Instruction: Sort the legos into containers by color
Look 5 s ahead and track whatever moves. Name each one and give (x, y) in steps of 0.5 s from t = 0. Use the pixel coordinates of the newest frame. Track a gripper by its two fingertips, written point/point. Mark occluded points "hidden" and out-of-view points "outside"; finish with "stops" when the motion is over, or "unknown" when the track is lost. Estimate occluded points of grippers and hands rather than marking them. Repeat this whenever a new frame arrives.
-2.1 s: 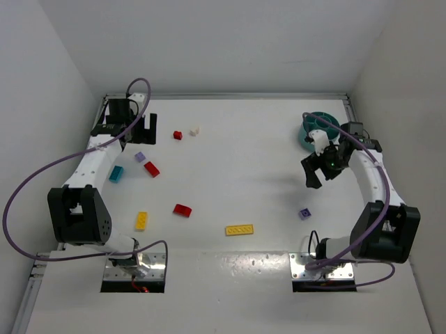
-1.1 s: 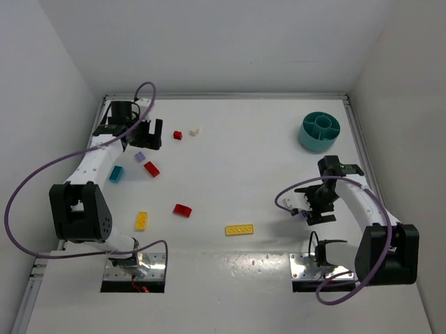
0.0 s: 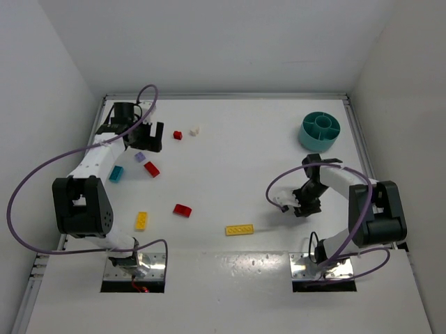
robot's left gripper: (139, 143)/(161, 147) (139, 144)/(161, 148) (139, 140)/(161, 144) (139, 141)/(161, 144) (140, 142)/(162, 145) (140, 143)/(162, 145) (140, 143)/(162, 145) (120, 147)/(142, 150) (126, 141)/(138, 146) (134, 153)/(145, 160) (136, 155)/(143, 161)
robot's right gripper: (304, 216)/(299, 207) (298, 184)/(298, 177) (301, 125)/(306, 121) (326, 130)/(332, 127) (325, 135)/(331, 132) (326, 135)/(332, 133) (321, 135)/(334, 130) (307, 122)/(319, 116) (294, 138)/(304, 132) (293, 141)/(303, 135) (291, 144)/(301, 138)

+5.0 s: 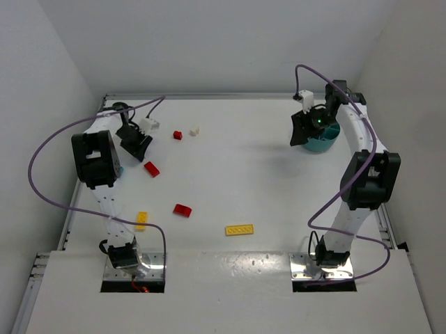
lavender square lego: hidden hidden (174, 132) (210, 133) (214, 133) (217, 135) (219, 138) (244, 134) (297, 129) (329, 132) (329, 137)
robot's left gripper: (136, 155)/(143, 161) (139, 156)/(143, 160) (173, 128)/(177, 133) (211, 132)/(214, 137) (214, 130)/(218, 135) (214, 133)/(218, 139) (215, 135)/(219, 142) (202, 130)/(214, 144) (178, 126)/(193, 139) (171, 127)/(191, 136) (168, 124)/(189, 132)
robot's right gripper: (291, 144)/(300, 138) (284, 145)/(293, 140) (244, 144)/(250, 147) (214, 127)/(215, 135) (210, 131)/(210, 138) (212, 129)/(212, 136) (212, 134)/(212, 138) (231, 135)/(231, 139) (293, 126)/(299, 126) (330, 134)/(338, 134) (329, 131)/(337, 132)

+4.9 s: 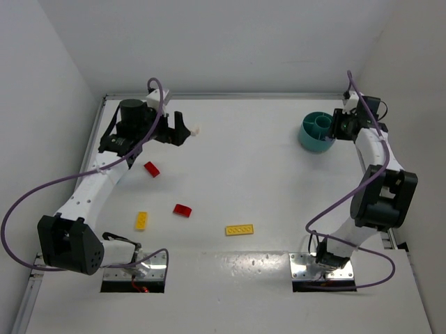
long yellow lego plate: (239, 230) (239, 230) (239, 230) (239, 230) (239, 230) (239, 230) hidden hidden hidden hidden (264, 174)
robot's left gripper: (168, 124)/(189, 132) (166, 124)/(188, 130) (165, 125)/(187, 131) (194, 151)/(207, 168) (228, 217)/(228, 240) (232, 215)/(235, 236) (235, 219)/(239, 238) (234, 224)/(236, 238) (234, 226)/(235, 234) (234, 198)/(238, 206) (253, 176)/(258, 184)
robot's right gripper: (328, 133)/(336, 134) (328, 130)/(336, 131) (324, 129)/(337, 132) (309, 133)/(326, 132) (303, 156)/(318, 153) (305, 157)/(321, 154) (307, 159)/(323, 157) (312, 154)/(327, 155) (308, 158)/(320, 161) (298, 159)/(300, 165) (276, 160)/(277, 165)

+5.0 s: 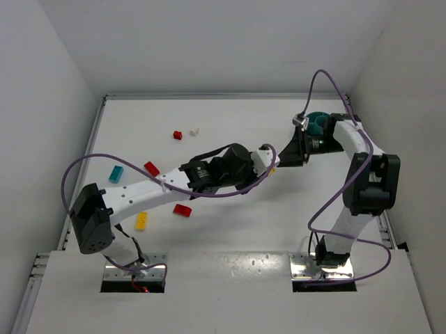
long yellow lego plate: (264, 174) (264, 173) (266, 167) (306, 126) (332, 116) (331, 115) (329, 116) (325, 121) stops
robot's left gripper: (253, 174)/(258, 182) (253, 174)/(257, 181) (245, 163)/(259, 185) (185, 131)/(208, 145) (156, 138)/(180, 147) (153, 144)/(177, 150) (147, 145)/(172, 150) (134, 148)/(159, 152) (126, 179)/(146, 191) (130, 208)/(145, 224) (135, 216)/(147, 229)
robot's right gripper: (275, 160)/(276, 165) (266, 165)/(267, 167) (268, 162)/(269, 162) (310, 112)/(312, 111) (335, 110)/(338, 109) (333, 110)/(336, 109) (328, 112)/(331, 111) (311, 120)/(322, 116) (308, 122)/(318, 118) (298, 134)/(308, 131) (298, 136)/(307, 133)

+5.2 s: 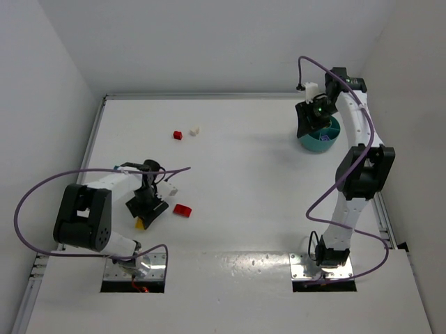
short yellow lego brick: (141, 221) (165, 205) (189, 189) (212, 174) (216, 169) (217, 170) (218, 171) (220, 170) (256, 149) (292, 127) (314, 116)
robot's left gripper: (136, 217)/(146, 228) (147, 208)/(152, 214) (191, 170)/(194, 177) (214, 170)/(216, 177) (220, 168)/(221, 175) (220, 169)/(221, 176) (220, 169)/(221, 176) (219, 168)/(221, 177) (195, 159)/(210, 175) (168, 150)/(189, 159) (165, 148)/(188, 156)
robot's right gripper: (298, 136)/(307, 133) (293, 140)/(301, 137) (269, 144)/(272, 139) (242, 168)/(241, 156) (227, 170)/(225, 152) (220, 172)/(217, 158) (218, 170)/(216, 160) (217, 169)/(216, 163) (237, 155)/(239, 149) (296, 122)/(303, 120) (318, 113)/(326, 113)

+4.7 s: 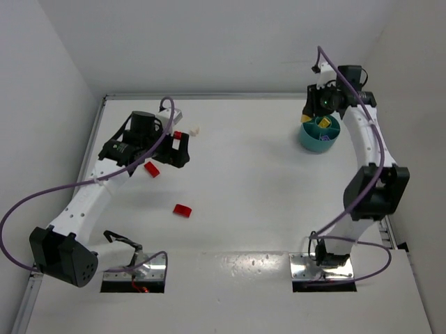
short yellow lego brick: (307, 115) (320, 116) (325, 119) (326, 121) (325, 122) hidden hidden hidden hidden hidden hidden
robot's left gripper: (167, 149)/(189, 158) (165, 147)/(188, 154) (165, 147)/(188, 155) (165, 150)/(188, 157) (165, 151)/(187, 158) (166, 162)/(182, 177) (145, 179)/(159, 193) (154, 187)/(159, 205) (162, 184)/(168, 200) (95, 175)/(114, 181) (102, 177)/(119, 183)
robot's right gripper: (305, 112)/(312, 110) (322, 110)/(329, 111) (330, 113)/(337, 117) (328, 114)/(334, 118) (318, 110)/(333, 119) (298, 113)/(318, 111) (290, 138)/(307, 133) (287, 143)/(301, 138) (287, 148)/(300, 144) stops

